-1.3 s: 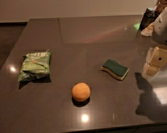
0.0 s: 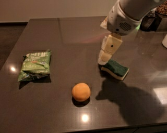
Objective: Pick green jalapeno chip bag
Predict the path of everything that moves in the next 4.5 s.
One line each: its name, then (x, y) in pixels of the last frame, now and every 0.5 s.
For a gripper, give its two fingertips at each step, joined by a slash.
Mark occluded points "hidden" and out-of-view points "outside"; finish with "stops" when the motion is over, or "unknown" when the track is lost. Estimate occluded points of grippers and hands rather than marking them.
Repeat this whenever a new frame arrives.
green jalapeno chip bag: (35, 66) (35, 66) (35, 66) (35, 66) (35, 66) (35, 66) (35, 66) (37, 63) (43, 56) (49, 50)
robot gripper: (102, 63)/(101, 25) (80, 64)/(82, 26) (61, 66)/(65, 30) (52, 74)/(56, 38) (43, 81)/(48, 46) (39, 83)/(43, 53) (38, 78)/(40, 61) (41, 71)/(42, 62) (47, 61)/(48, 55) (52, 53)/(53, 48)

